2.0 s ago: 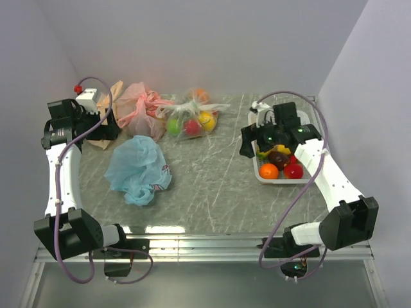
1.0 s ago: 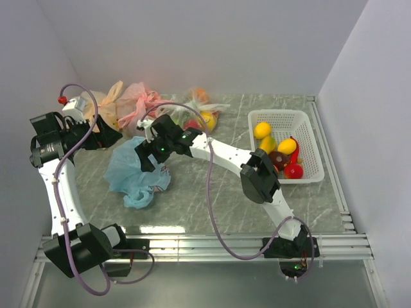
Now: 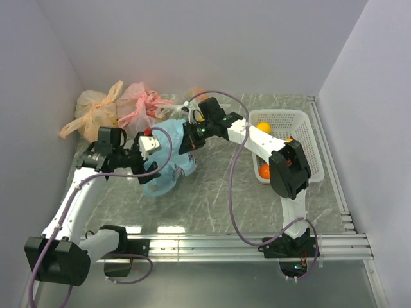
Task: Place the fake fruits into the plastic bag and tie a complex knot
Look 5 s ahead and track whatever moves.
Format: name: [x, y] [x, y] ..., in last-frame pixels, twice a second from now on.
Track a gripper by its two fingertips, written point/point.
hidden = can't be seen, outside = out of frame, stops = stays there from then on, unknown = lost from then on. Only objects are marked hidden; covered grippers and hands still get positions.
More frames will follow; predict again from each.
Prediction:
light blue plastic bag: [168, 156] [164, 166] [171, 151] [177, 133] [187, 133] [186, 131] [191, 150] [184, 166] [188, 173] [192, 175] [194, 158]
robot's left gripper: [152, 154]/[161, 174] [167, 160]/[168, 163] [167, 146]/[167, 146] [172, 122]/[172, 122] [181, 120]/[181, 120] [158, 114]/[158, 114] [147, 150]/[155, 149] [162, 121]/[177, 140] [177, 134]/[188, 155] [185, 154]/[199, 171] [184, 151]/[184, 151]
robot's right gripper: [179, 153]/[179, 153] [175, 161]/[175, 161] [192, 136]/[206, 134] [201, 129]/[217, 126] [191, 148]/[208, 147] [226, 149]/[226, 149] [232, 153]/[232, 153] [221, 146]/[221, 146] [220, 147]/[220, 147] [219, 144]/[219, 144] [212, 123]/[223, 114]

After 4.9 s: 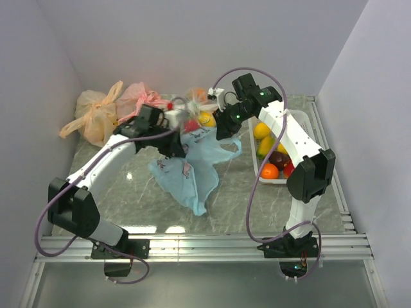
light blue plastic bag: [192, 166] [199, 138] [199, 141] [198, 142] [197, 142] [198, 141] [196, 141] [190, 149] [190, 153] [189, 160] [189, 169]
yellow-green mango: [266, 146] [266, 146] [266, 146] [266, 146] [268, 146] [250, 113] [209, 135] hidden hidden hidden hidden
robot's left gripper: [186, 156]/[186, 156] [187, 138]/[187, 138] [187, 142]/[187, 142] [186, 145]/[186, 145] [186, 145]/[186, 145] [185, 146]/[185, 146] [186, 144]/[186, 144] [175, 153]/[175, 153] [167, 164]/[167, 164] [173, 164]/[173, 164] [174, 160]/[174, 160]
robot's right gripper: [217, 139]/[219, 136] [235, 101]/[247, 94] [268, 129]/[281, 127] [265, 144]/[279, 146] [260, 149]/[273, 151] [252, 111]/[264, 109] [200, 140]/[210, 131] [204, 181]/[217, 168] [207, 168]/[219, 152] [191, 161]/[201, 144] [200, 212]/[198, 188]

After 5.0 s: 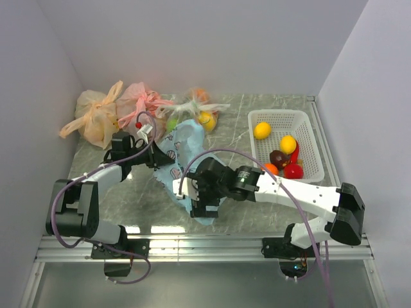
light blue plastic bag: [189, 169] [195, 161] [195, 158] [195, 157] [194, 157] [197, 156] [200, 156] stops
yellow lemon: [262, 130] [262, 130] [262, 130] [262, 131] [261, 131] [260, 116] [217, 130] [203, 154] [205, 165] stops
round orange: [268, 171] [268, 171] [268, 171] [268, 171] [268, 171] [268, 171] [268, 171] [268, 171] [268, 171] [268, 167] [267, 157]
robot's left gripper: [174, 160]/[174, 160] [176, 159]/[176, 159] [175, 157]/[176, 157] [175, 155]/[175, 155] [174, 155]/[174, 155] [175, 153]/[175, 153] [179, 152]/[179, 152] stops
robot's right gripper: [200, 213]/[198, 189] [202, 138]/[216, 117] [257, 116]/[277, 113] [255, 131]/[273, 136] [253, 131]/[269, 139] [256, 122]/[269, 127] [206, 136]/[216, 125] [197, 160]/[210, 142] [256, 145]/[273, 133] [262, 176]/[277, 169] [261, 176]/[276, 172]

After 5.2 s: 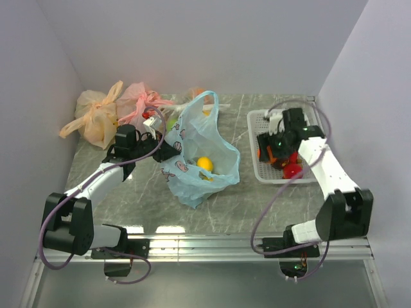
round orange: [267, 153] [219, 135] [205, 162] [205, 168] stops
dark maroon fruit: [279, 159] [279, 159] hidden [279, 159] [279, 158] [277, 150] [270, 126] [207, 133] [196, 153] [199, 151] [199, 151]
robot's right gripper: [260, 160]/[275, 155] [211, 147]/[221, 132] [199, 151]/[214, 136] [252, 119]/[272, 108] [273, 166]/[289, 159] [271, 167]/[286, 161] [268, 138]/[281, 132] [210, 147]/[219, 133] [200, 157]/[211, 140] [272, 158]/[288, 148] [284, 176]/[303, 169]

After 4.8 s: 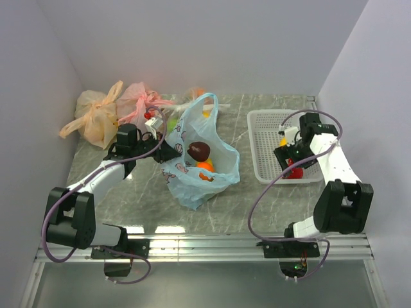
red apple: [293, 171] [292, 169] [258, 136] [214, 140] [198, 172] [195, 182] [195, 182] [195, 182] [195, 182] [195, 182] hidden
yellow lemon: [288, 145] [288, 145] [288, 145] [288, 145] hidden [288, 145] [287, 145] [283, 143] [262, 129] [218, 148] [195, 159]
robot's right gripper: [285, 177]/[303, 169] [283, 177]/[299, 172] [268, 127]/[282, 121] [199, 150]/[208, 137] [193, 172]/[201, 154] [246, 128]/[264, 118] [276, 146]/[295, 144] [279, 148]/[293, 147] [248, 122]/[261, 117] [193, 150]/[201, 139] [186, 155]/[198, 140]

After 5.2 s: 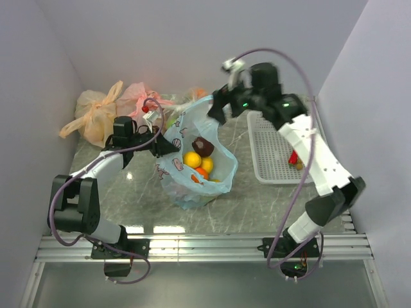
light blue plastic bag: [196, 157] [195, 157] [191, 152] [194, 153] [195, 152] [191, 150] [190, 156] [191, 157] stops
yellow-green mango: [212, 185] hidden [200, 185] [200, 184] [202, 181] [209, 173] hidden hidden hidden hidden hidden
round orange: [199, 176] [197, 175] [192, 172] [190, 172] [191, 171] hidden hidden hidden hidden hidden hidden
robot's left gripper: [179, 149]/[179, 149] [180, 145]/[180, 146] [168, 118]/[173, 132] [184, 159]/[180, 179] [181, 161]/[181, 161] [121, 121]/[121, 121] [116, 122]/[129, 133] [143, 87]/[158, 108] [192, 102]/[200, 124] [219, 111]/[224, 131] [234, 135]/[236, 150]
robot's right gripper: [206, 115]/[222, 102] [208, 115]/[215, 110] [216, 121]/[216, 121] [219, 124]/[219, 124] [225, 125]/[225, 125] [246, 128]/[246, 128] [237, 136]/[237, 136] [230, 132]/[235, 129] [235, 129]/[240, 125] [240, 122]/[240, 122] [238, 120]/[238, 120]

